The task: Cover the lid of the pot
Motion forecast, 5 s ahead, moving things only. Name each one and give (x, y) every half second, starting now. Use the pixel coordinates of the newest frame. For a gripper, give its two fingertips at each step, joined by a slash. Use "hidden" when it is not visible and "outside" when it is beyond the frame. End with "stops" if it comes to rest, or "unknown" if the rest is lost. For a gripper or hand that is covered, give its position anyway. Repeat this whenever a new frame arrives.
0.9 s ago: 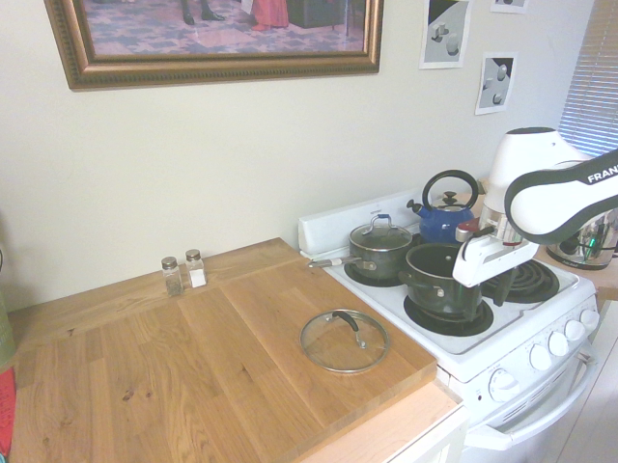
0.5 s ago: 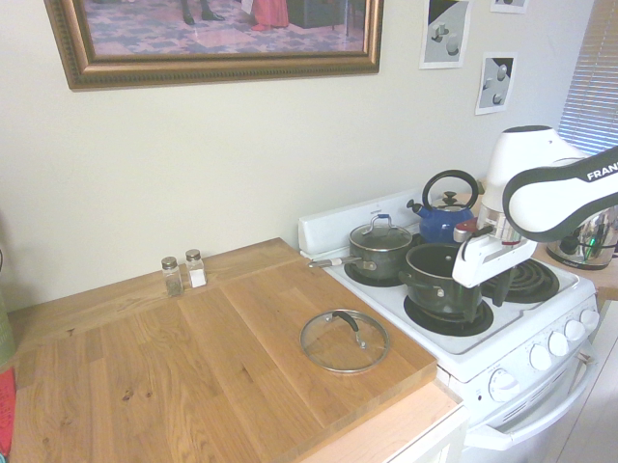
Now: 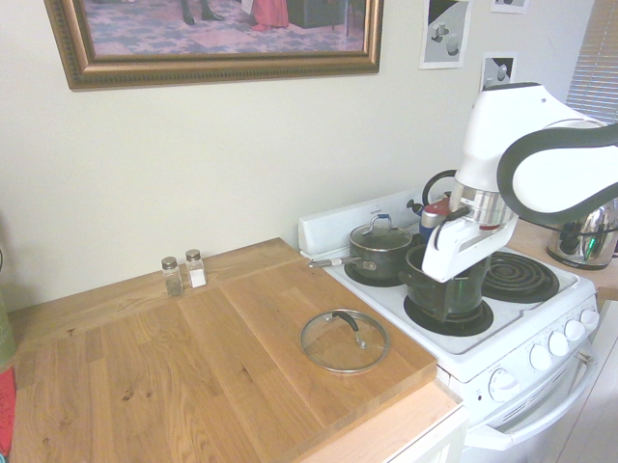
glass pot lid with black handle: (345, 340) (345, 340) (345, 340) (345, 340) (345, 340) (346, 340) (348, 327) (361, 292) (394, 253) (433, 239) (457, 251)
robot gripper: (442, 322)/(475, 305) (383, 328)/(417, 311) (331, 332)/(366, 316) (326, 329)/(359, 314) (334, 332)/(356, 321) (344, 332)/(355, 328) (347, 318)/(357, 315) (361, 283)/(371, 280) (394, 243)/(404, 241) (433, 229)/(443, 228) (456, 242)/(465, 240)

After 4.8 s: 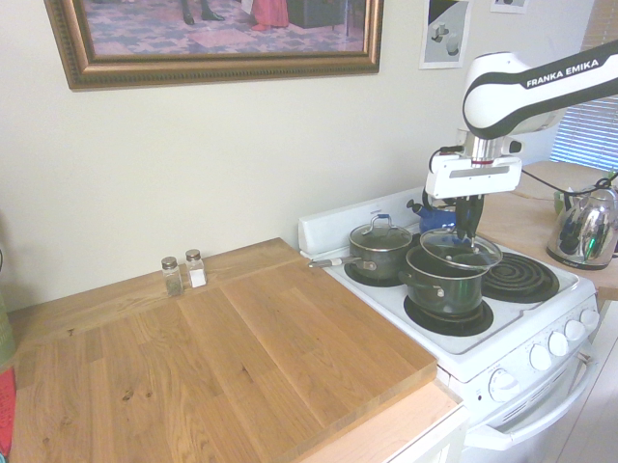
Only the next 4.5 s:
glass pot lid with black handle: (461, 248) (452, 255) (444, 257) (444, 254) (447, 254) (450, 253) (449, 257) stops
robot gripper: (461, 239)/(470, 238) (449, 245)/(458, 244) (441, 247)/(450, 245) (441, 246)/(449, 244) (444, 246)/(453, 244) (447, 245)/(456, 243) (445, 249)/(455, 248) (445, 253)/(455, 251) (450, 239)/(468, 235) (455, 226)/(482, 220)

